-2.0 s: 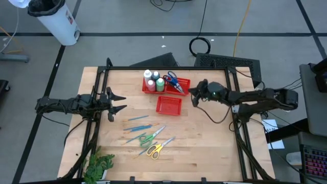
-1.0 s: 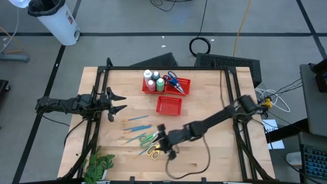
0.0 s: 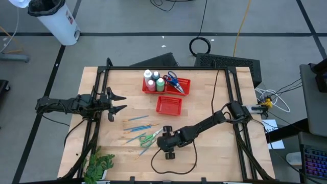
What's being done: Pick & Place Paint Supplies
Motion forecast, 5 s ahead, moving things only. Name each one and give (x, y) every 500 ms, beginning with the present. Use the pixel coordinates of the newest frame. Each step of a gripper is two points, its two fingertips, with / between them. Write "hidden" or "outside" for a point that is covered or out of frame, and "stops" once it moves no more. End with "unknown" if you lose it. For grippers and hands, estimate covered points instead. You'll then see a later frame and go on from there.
yellow-handled scissors: (167, 144) (168, 144) (170, 144) (171, 144) (174, 143) (174, 143) (175, 142) (176, 138) (178, 128) (184, 98) (183, 78)
robot's right gripper: (163, 147)/(162, 141) (161, 147)/(161, 141) (162, 140)/(162, 135) (164, 139)/(165, 134) (169, 138)/(169, 132) (171, 137)/(171, 132) (171, 135)/(172, 134) (169, 134)/(170, 133) (172, 122)/(172, 121) (178, 90)/(179, 90) (178, 69)/(179, 69)

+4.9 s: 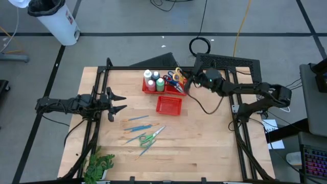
yellow-handled scissors: (184, 79) (180, 77) (178, 78) (177, 79) (177, 79) (176, 80) (176, 80) (174, 81) stops
robot's right gripper: (180, 71)/(180, 70) (175, 68)/(176, 68) (175, 70)/(175, 70) (175, 72)/(175, 71) (174, 74)/(174, 73) (174, 74)/(175, 73) (174, 74)/(175, 73) (174, 74)/(175, 73) (173, 75)/(176, 71) (169, 77)/(172, 72) (165, 90)/(167, 83)

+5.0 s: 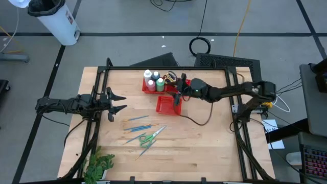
robot's left gripper: (127, 98)/(127, 106) (127, 98)/(127, 106) (126, 97)/(126, 104) (126, 97)/(126, 104) (126, 97)/(126, 104) (129, 100)/(130, 105) (133, 100)/(134, 106) (135, 101)/(135, 106) stops
robot's right gripper: (165, 90)/(167, 83) (179, 111)/(179, 104) (186, 115)/(185, 107) (193, 105)/(194, 98) (197, 99)/(198, 93) (197, 104)/(198, 97) (197, 103)/(198, 96) (197, 103)/(198, 96) (197, 103)/(198, 96) (198, 104)/(198, 98) (203, 101)/(203, 96)

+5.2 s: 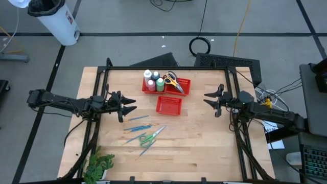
green-handled scissors: (151, 137) (151, 137) (151, 137) (151, 137) (151, 137) (151, 135) (149, 133) (146, 131) stops
blue paintbrush: (134, 139) (134, 139) (134, 139) (134, 139) (134, 139) (134, 139) (132, 138) (131, 137) (130, 137) hidden (129, 132)
robot's left gripper: (136, 101)/(137, 107) (136, 101)/(137, 107) (136, 102)/(137, 108) (142, 121)/(141, 129) (146, 138)/(145, 146) (144, 134)/(146, 141) (143, 131)/(144, 137) (140, 132)/(143, 138) (136, 135)/(140, 140) (138, 131)/(140, 137) (138, 132)/(140, 138)

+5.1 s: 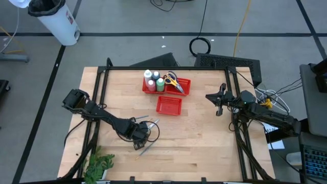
green-handled scissors: (146, 132) (146, 132) (147, 133) (150, 133) (154, 132) (160, 130) (166, 120) (172, 109) (171, 111) (171, 113) (171, 114)
robot's left gripper: (138, 132)/(140, 138) (138, 133)/(140, 138) (139, 135)/(140, 137) (140, 133)/(141, 135) (145, 129)/(146, 132) (152, 128)/(152, 131) (160, 117)/(159, 120) (163, 106)/(163, 109) (163, 110)/(162, 113) stops
robot's right gripper: (205, 97)/(206, 96) (205, 97)/(206, 96) (205, 97)/(206, 96) (205, 97)/(206, 96) (205, 97)/(206, 96) (205, 97)/(206, 96) (207, 94)/(208, 93) (209, 89)/(209, 88) (206, 90)/(206, 90) (205, 93)/(205, 91) (203, 105)/(202, 99)

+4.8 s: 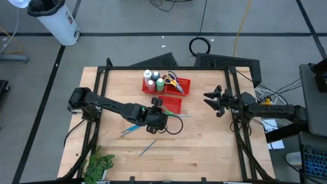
green-handled scissors: (171, 114) (170, 114) (169, 113) (168, 113) (168, 110) (169, 108) (168, 107) (168, 107) (168, 108) (168, 99) (169, 87)
robot's left gripper: (163, 111)/(162, 113) (163, 111)/(162, 113) (161, 111)/(160, 114) (160, 111)/(159, 113) (159, 109)/(159, 111) (159, 104)/(159, 106) (159, 103)/(158, 106) (159, 103)/(158, 106) (161, 103)/(162, 117) (152, 97)/(153, 113) (133, 90)/(137, 105)
robot's right gripper: (204, 100)/(203, 95) (198, 108)/(198, 101) (186, 114)/(186, 106) (176, 117)/(177, 110) (174, 113)/(175, 105) (173, 111)/(173, 105) (171, 109)/(172, 106) (171, 109)/(171, 108) (171, 109)/(171, 109) (171, 108)/(171, 108) (171, 93)/(171, 93)

